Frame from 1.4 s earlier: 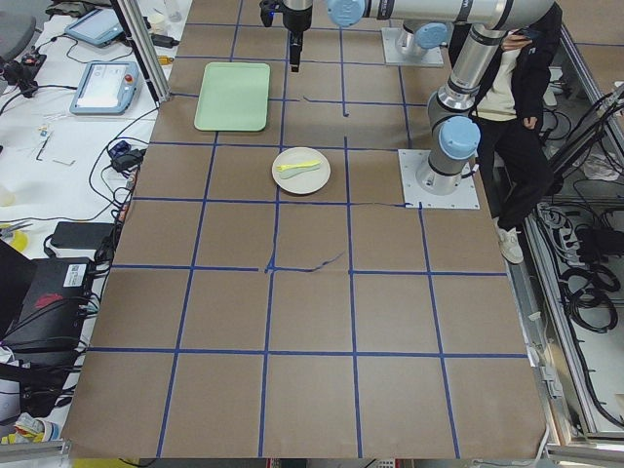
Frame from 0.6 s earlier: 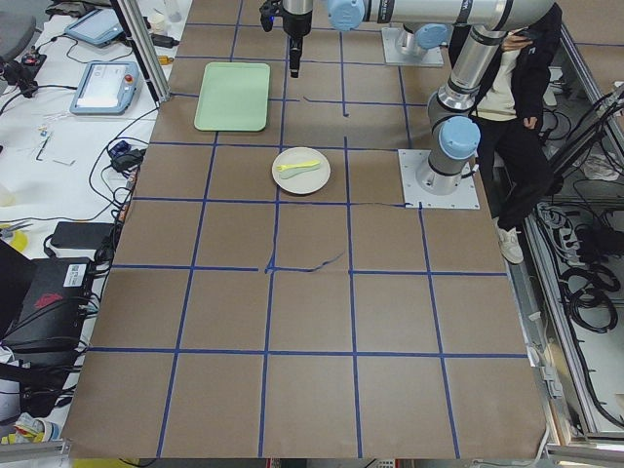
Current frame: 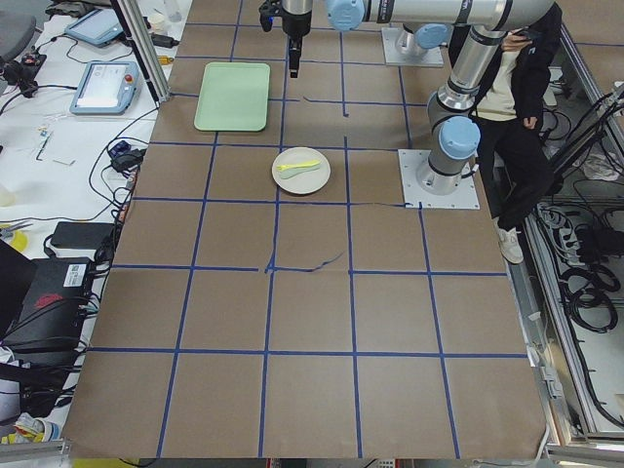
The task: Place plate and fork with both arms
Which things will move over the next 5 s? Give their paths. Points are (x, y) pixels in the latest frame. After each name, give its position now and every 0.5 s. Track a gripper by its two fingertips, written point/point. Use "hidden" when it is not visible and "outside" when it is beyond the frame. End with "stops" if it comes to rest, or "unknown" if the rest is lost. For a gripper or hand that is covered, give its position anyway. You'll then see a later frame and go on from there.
round white plate: (300, 171) (300, 171) (300, 171) (300, 171) (300, 171) (298, 167) (293, 159) (262, 124) (231, 89) stops
yellow plastic fork: (298, 165) (298, 165) (298, 165) (298, 165) hidden hidden (291, 155) hidden hidden hidden hidden
pale green spoon: (298, 172) (298, 172) (298, 172) (298, 172) hidden hidden (292, 161) hidden hidden hidden hidden
robot's left gripper: (294, 78)/(295, 59) (292, 79)/(293, 59) (290, 95)/(288, 74) (296, 166)/(297, 143) (306, 201)/(307, 181) (306, 198)/(305, 193) (296, 187)/(296, 186) (265, 145)/(265, 143) (233, 111)/(233, 110) (229, 110)/(229, 109) (232, 111)/(232, 103)

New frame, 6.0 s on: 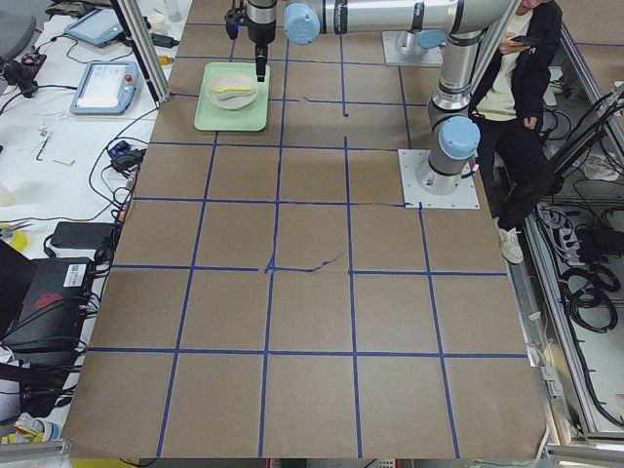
yellow plastic fork: (232, 89) (232, 89) (232, 89) (232, 89) (232, 89) (232, 89) (232, 89) (232, 89) (232, 89) (232, 88) (231, 75)
robot's left gripper: (261, 83)/(261, 62) (282, 72)/(282, 52) (287, 73)/(287, 53) stops
robot's right gripper: outside outside (289, 0)/outside (253, 38)/(254, 24) (249, 81)/(247, 68) (242, 87)/(241, 79) (239, 92)/(238, 84) (237, 91)/(236, 84) (237, 91)/(236, 85) (238, 91)/(238, 88) (232, 75)/(232, 72)

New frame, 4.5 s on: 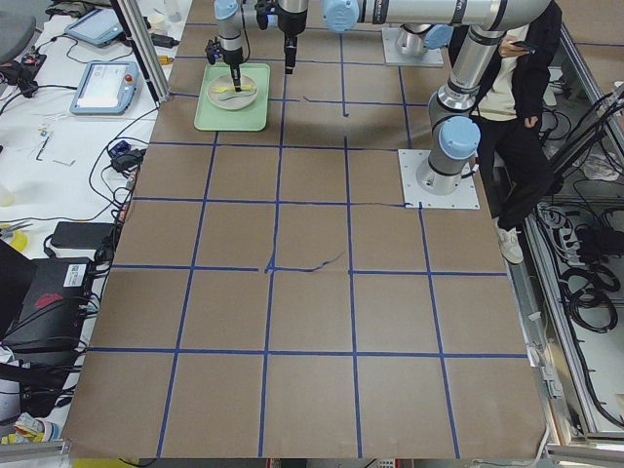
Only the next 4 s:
yellow plastic fork: (232, 89) (231, 76) (230, 63) (232, 62) (234, 66) stops
robot's right gripper: (238, 92)/(238, 88) (232, 76)/(232, 73) (236, 62)/(236, 60) (240, 68)/(240, 66) (240, 68)/(241, 63) (245, 27)/(245, 14) outside outside outside

